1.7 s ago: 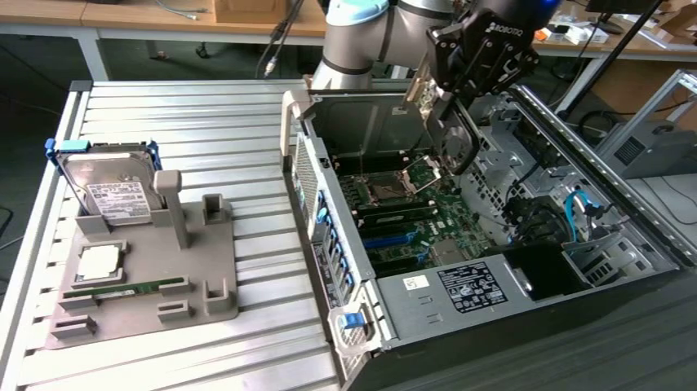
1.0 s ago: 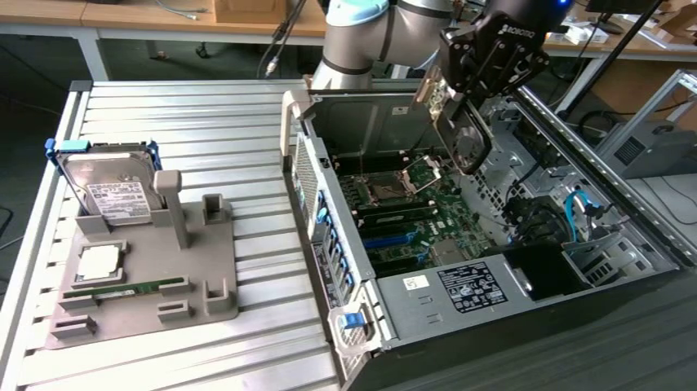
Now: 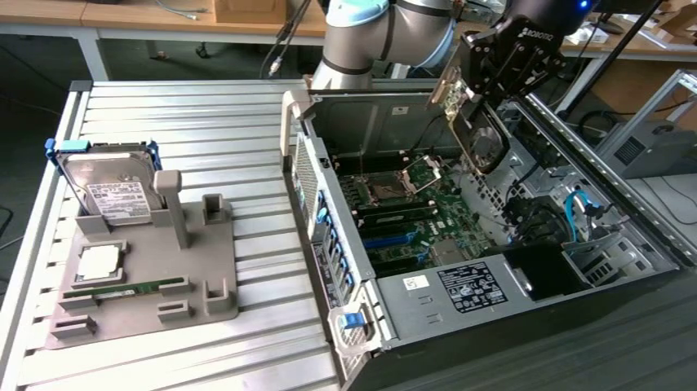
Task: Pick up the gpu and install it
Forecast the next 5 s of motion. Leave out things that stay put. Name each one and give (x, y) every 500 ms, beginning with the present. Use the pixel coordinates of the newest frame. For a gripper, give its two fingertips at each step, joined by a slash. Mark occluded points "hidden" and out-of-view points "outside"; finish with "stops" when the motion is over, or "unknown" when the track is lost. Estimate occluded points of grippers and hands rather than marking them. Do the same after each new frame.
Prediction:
graphics card with black fan: (473, 119) (477, 120) (480, 121) (483, 121) (486, 121) (485, 124) (483, 127) (479, 131) (478, 135) (477, 139) (478, 142)
gripper: (481, 117)/(470, 116) (486, 117)/(475, 116) (487, 117)/(476, 116) (493, 117)/(482, 116) (493, 117)/(482, 116) (492, 119)/(481, 118) (489, 124)/(478, 124) (487, 130)/(476, 130) (485, 134)/(475, 134) (485, 138)/(474, 138) (486, 141)/(475, 141)

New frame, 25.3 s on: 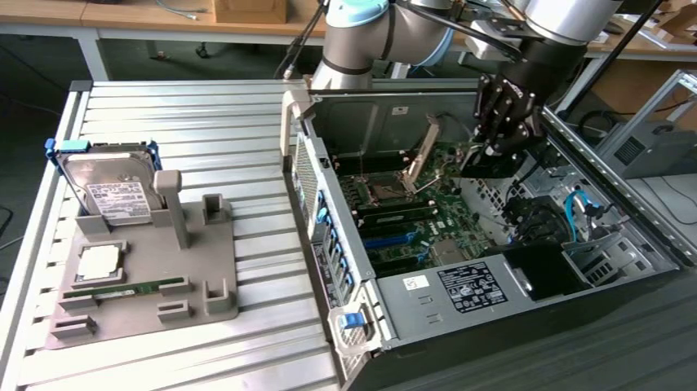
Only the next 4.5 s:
graphics card with black fan: (470, 156) (471, 157) (472, 158) (473, 159) (474, 163) (476, 166) (473, 166) (474, 169) stops
gripper: (475, 154)/(480, 162) (474, 154)/(480, 163) (474, 155)/(480, 163) (475, 155)/(481, 164) (478, 160)/(484, 168) (478, 162)/(484, 170) (477, 160)/(482, 170) (478, 164)/(484, 173) stops

